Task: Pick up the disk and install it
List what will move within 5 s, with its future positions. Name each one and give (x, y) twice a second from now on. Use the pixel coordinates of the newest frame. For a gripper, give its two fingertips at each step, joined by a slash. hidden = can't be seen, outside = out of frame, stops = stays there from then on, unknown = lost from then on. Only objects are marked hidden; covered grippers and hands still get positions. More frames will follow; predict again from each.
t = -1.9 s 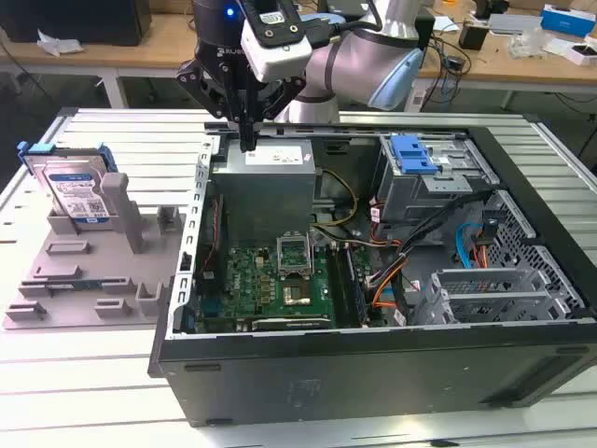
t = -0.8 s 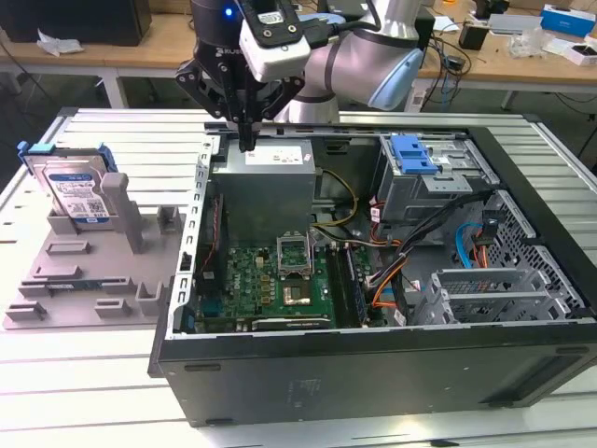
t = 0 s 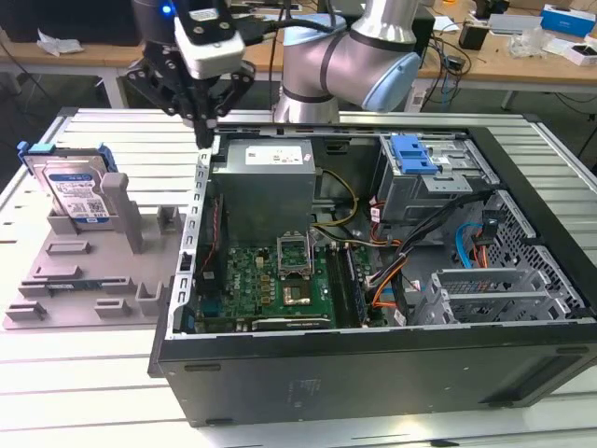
gripper: (203, 142)/(203, 142) (179, 139)/(179, 139) (157, 135)/(156, 135) (137, 131)/(136, 131) (119, 127)/(118, 127) (103, 124)/(103, 124) (86, 121)/(85, 121) (76, 118)/(76, 118) stops

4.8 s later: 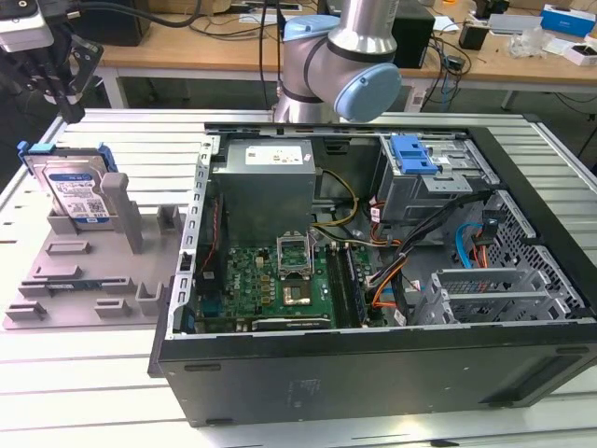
gripper: (75, 118)/(75, 118) (76, 118)/(75, 118) (75, 118)/(75, 118) (77, 118)/(76, 118) (77, 118)/(75, 118) (86, 116)/(64, 121) (90, 114)/(58, 123) (88, 114)/(58, 125) (86, 114)/(58, 127) stops

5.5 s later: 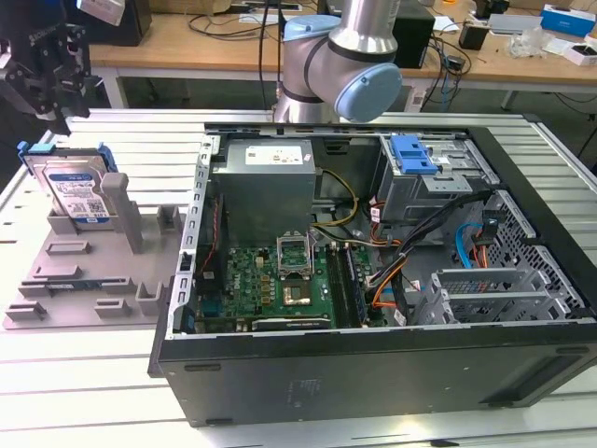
gripper: (81, 115)/(62, 131) (80, 117)/(63, 133) (81, 118)/(64, 135) (85, 118)/(71, 135) (85, 118)/(72, 134) (84, 118)/(71, 134) (74, 118)/(60, 134) (61, 117)/(47, 133) (53, 119)/(40, 135) (51, 122)/(39, 139) (49, 125)/(37, 141)

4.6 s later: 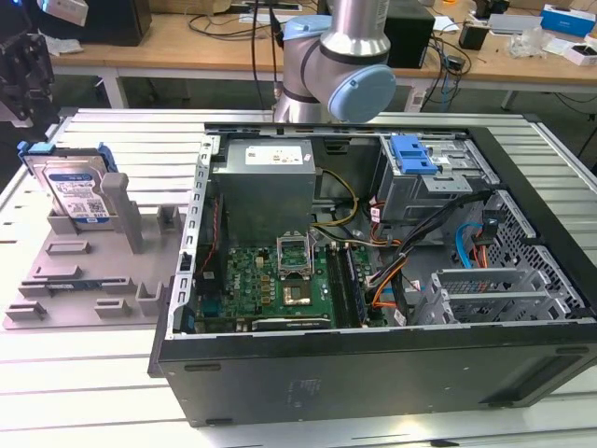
gripper: (51, 123)/(39, 139) (49, 125)/(37, 141) (48, 126)/(37, 142) (49, 127)/(38, 144) (50, 131)/(39, 147) (51, 134)/(40, 150) (51, 137)/(40, 153) (52, 140)/(41, 157) (53, 143)/(42, 160) (54, 146)/(43, 163) (54, 149)/(44, 165)

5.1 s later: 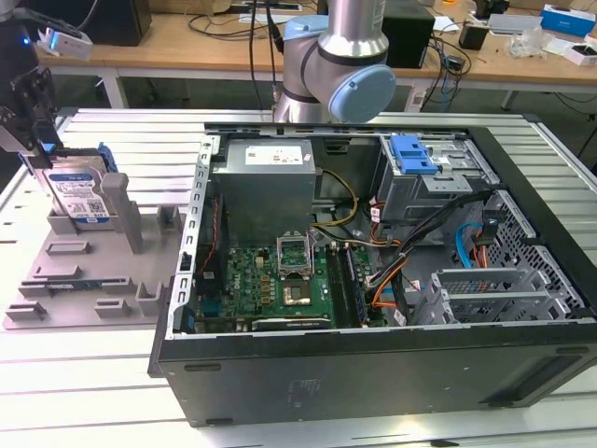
gripper: (55, 149)/(44, 166) (55, 150)/(45, 166) (56, 152)/(46, 168) (57, 154)/(46, 171) (58, 157)/(48, 174) (59, 158)/(48, 175) stops

